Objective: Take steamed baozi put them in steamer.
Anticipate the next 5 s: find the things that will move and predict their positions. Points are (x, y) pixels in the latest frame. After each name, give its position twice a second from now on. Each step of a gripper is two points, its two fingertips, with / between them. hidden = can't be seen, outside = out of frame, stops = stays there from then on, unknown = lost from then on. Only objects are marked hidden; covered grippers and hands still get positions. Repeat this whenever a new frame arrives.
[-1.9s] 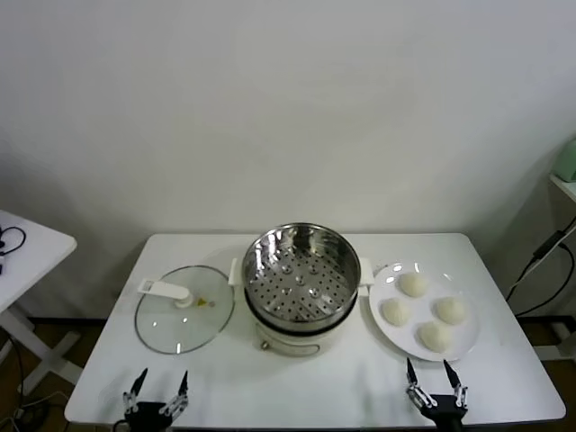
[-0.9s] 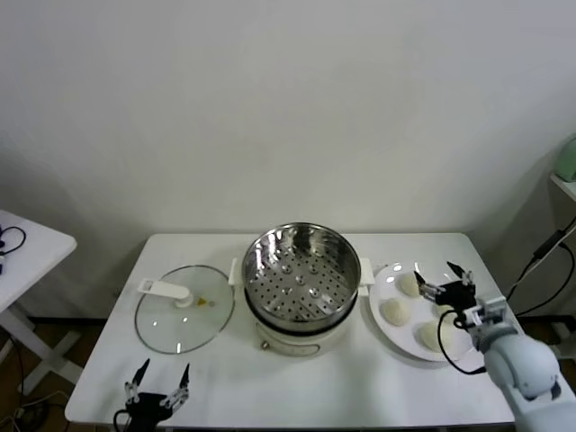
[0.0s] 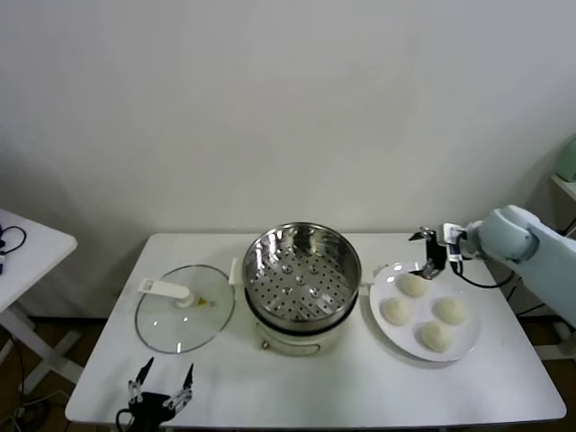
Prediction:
white baozi: (412, 284) (412, 284) (412, 284) (412, 284) (410, 283) (407, 267) (384, 234) (336, 225) (308, 239) (303, 249) (299, 254)
robot's left gripper: (150, 364)/(188, 370) (148, 365)/(186, 371) (143, 368)/(182, 373) (143, 370)/(181, 375) stops
robot's right gripper: (411, 248)/(415, 281) (413, 262)/(422, 292) (410, 269)/(421, 296) (412, 273)/(423, 299) (409, 276)/(417, 296) (405, 256)/(415, 276) (368, 221)/(384, 241) (319, 219)/(342, 232) (294, 238)/(318, 245) (289, 249)/(313, 254) (285, 251)/(312, 256)

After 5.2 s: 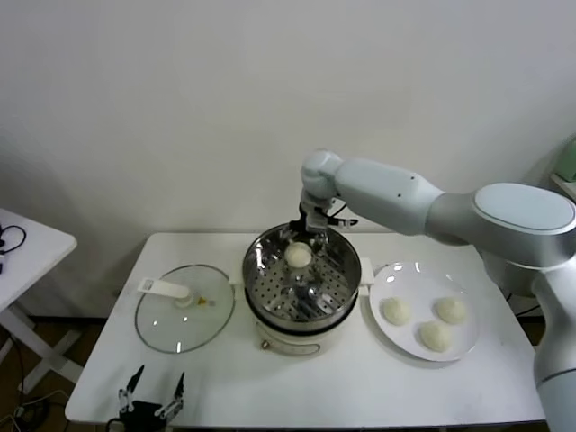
white baozi: (396, 311) (396, 311) (396, 311) (396, 311) (396, 311) (394, 310) (394, 299) (387, 264) (342, 237) (295, 249) (278, 269)
robot's right gripper: (282, 249)/(314, 255) (314, 227)/(346, 243) (388, 247)/(409, 276) (402, 280)/(415, 312) (397, 293)/(405, 323) (393, 299)/(400, 327) (396, 290)/(403, 314) (384, 246)/(394, 272) (333, 224)/(342, 251) (289, 244)/(297, 270) (273, 261)/(280, 286)

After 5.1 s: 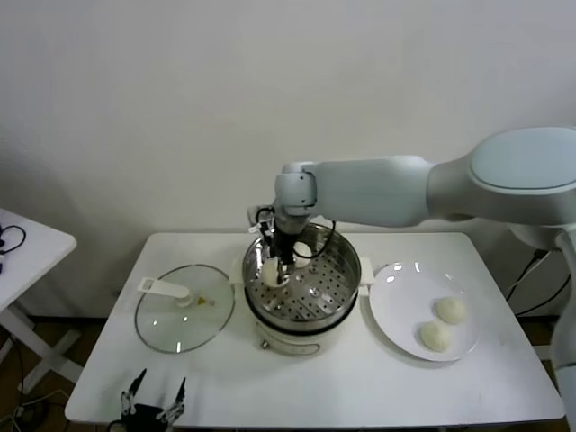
white baozi: (436, 336) (436, 336) (436, 336) (436, 336) (436, 336) (436, 336) (436, 335) (435, 332) (418, 291) (377, 253) (322, 258)
robot's left gripper: (143, 376)/(181, 383) (141, 377)/(179, 384) (141, 376)/(180, 384) (141, 378)/(180, 387) (140, 381)/(179, 390) (138, 385)/(177, 393) stops
robot's right gripper: (271, 263)/(278, 288) (269, 260)/(279, 290) (306, 245)/(317, 276) (393, 267)/(410, 299) (428, 304)/(445, 338) (429, 317)/(445, 350) (431, 321)/(445, 353) (432, 323)/(444, 348) (420, 289)/(436, 313) (370, 234)/(392, 256) (302, 256)/(330, 268)

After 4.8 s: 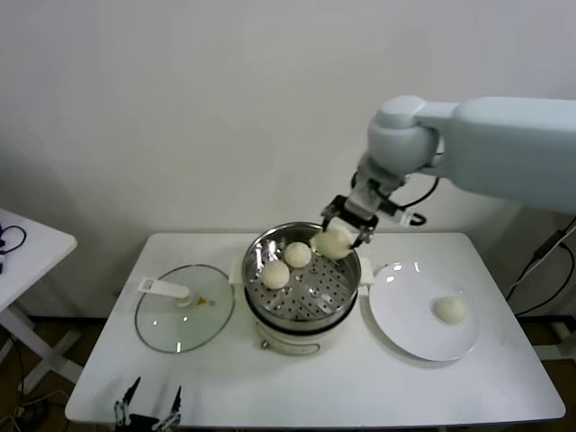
white baozi: (335, 242) (302, 281) (299, 301) stops
white baozi: (451, 310) (451, 310) (451, 310) (451, 310) (451, 310) (451, 310) (450, 309) (448, 309) (446, 308) (443, 288) (410, 243)
robot's left gripper: (137, 384)/(176, 392) (135, 385)/(175, 393) (134, 386)/(174, 393) (134, 386)/(174, 393) (137, 385)/(176, 392) (135, 385)/(175, 393) (135, 395)/(175, 402) (134, 399)/(174, 407) stops
robot's right gripper: (323, 236)/(350, 253) (290, 279)/(318, 286) (287, 299)/(314, 303) (282, 294)/(317, 300) (342, 256)/(374, 277) (416, 265)/(436, 296) (445, 285)/(459, 316) (450, 295)/(462, 325) (444, 299)/(456, 325) (442, 289)/(452, 310) (408, 238)/(419, 261)

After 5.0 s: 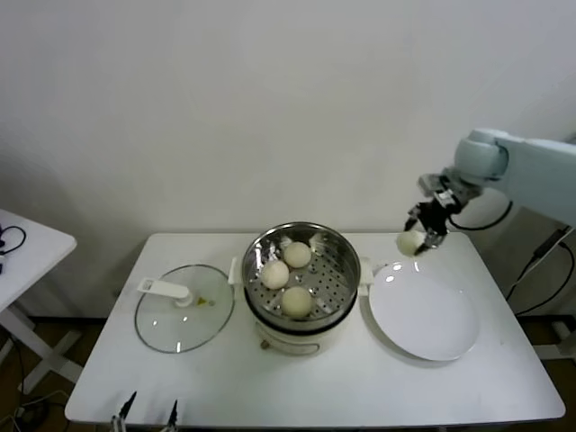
white baozi: (410, 243) (353, 236) (334, 262) (331, 268) (328, 273) stops
robot's left gripper: (131, 399)/(171, 406) (135, 399)/(174, 406) (135, 399)/(174, 406) (136, 398)/(175, 406) (135, 397)/(175, 404) (133, 396)/(172, 403) (132, 388)/(173, 395) (136, 385)/(176, 392) (137, 381)/(177, 388) (135, 379)/(175, 385) (135, 377)/(175, 383)
robot's right gripper: (408, 238)/(419, 261) (351, 227)/(362, 252) (329, 253)/(340, 276) (326, 266)/(337, 288) (321, 267)/(332, 289) (320, 253)/(334, 284) (329, 211)/(330, 245) (353, 194)/(336, 227) (387, 196)/(357, 222) (429, 290)/(394, 302) (458, 327)/(420, 329)

